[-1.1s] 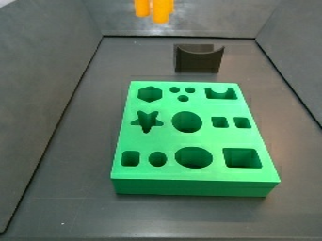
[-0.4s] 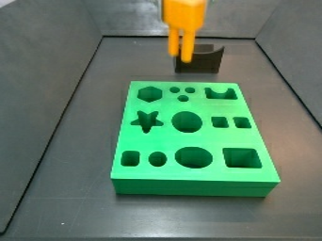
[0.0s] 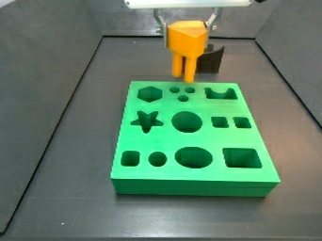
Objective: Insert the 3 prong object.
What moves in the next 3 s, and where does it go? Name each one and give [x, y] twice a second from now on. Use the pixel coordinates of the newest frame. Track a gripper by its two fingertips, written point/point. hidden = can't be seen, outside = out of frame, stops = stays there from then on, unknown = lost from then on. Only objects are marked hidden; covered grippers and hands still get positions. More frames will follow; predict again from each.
orange three-prong object: [187, 46] [184, 56] [183, 64] [182, 67] [181, 72] [182, 78] [182, 82]
robot gripper: [166, 47]/[206, 49] [162, 56]/[203, 58] [160, 65]/[203, 66] [159, 66]/[201, 71] [160, 71]/[200, 78] [161, 78]/[200, 86] [162, 83]/[199, 91]

